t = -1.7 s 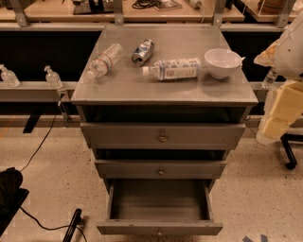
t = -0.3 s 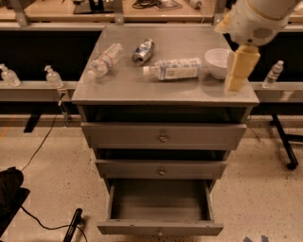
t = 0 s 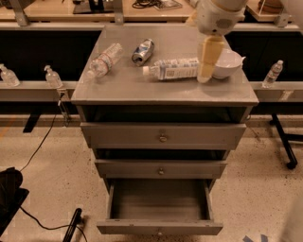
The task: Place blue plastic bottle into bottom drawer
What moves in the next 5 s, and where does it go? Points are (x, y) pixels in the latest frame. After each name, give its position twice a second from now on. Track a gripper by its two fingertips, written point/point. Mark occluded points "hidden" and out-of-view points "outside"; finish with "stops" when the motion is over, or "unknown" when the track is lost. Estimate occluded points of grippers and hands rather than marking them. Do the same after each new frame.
blue-labelled plastic bottle: (173, 69) (173, 69) (173, 69) (173, 69) (175, 71) (179, 70) (188, 63) (185, 71) (180, 95) (178, 103) (175, 120)
robot gripper with yellow fingers: (203, 81)/(187, 23) (181, 80)/(167, 31) (172, 84)/(162, 42) (174, 86)/(168, 52) (177, 86)/(172, 57) (181, 82)/(178, 57) (189, 78)/(186, 49) (185, 86)/(183, 57) (178, 110)/(180, 80) (175, 117)/(179, 89) (172, 134)/(177, 106)

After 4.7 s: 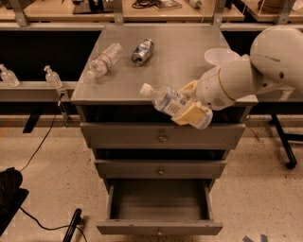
blue-labelled plastic bottle: (178, 106) (174, 127) (171, 147) (169, 162) (170, 167) (171, 178) (171, 182) (174, 185) (174, 190) (171, 196) (170, 198)
robot gripper with yellow fingers: (174, 120)/(179, 92) (171, 140)/(176, 113) (167, 160)/(173, 133) (165, 175)/(171, 149) (166, 180)/(172, 155) (167, 189)/(172, 166) (167, 193)/(172, 172) (170, 196)/(174, 175) (172, 201)/(175, 181) (171, 207)/(173, 187) (170, 209)/(172, 190)

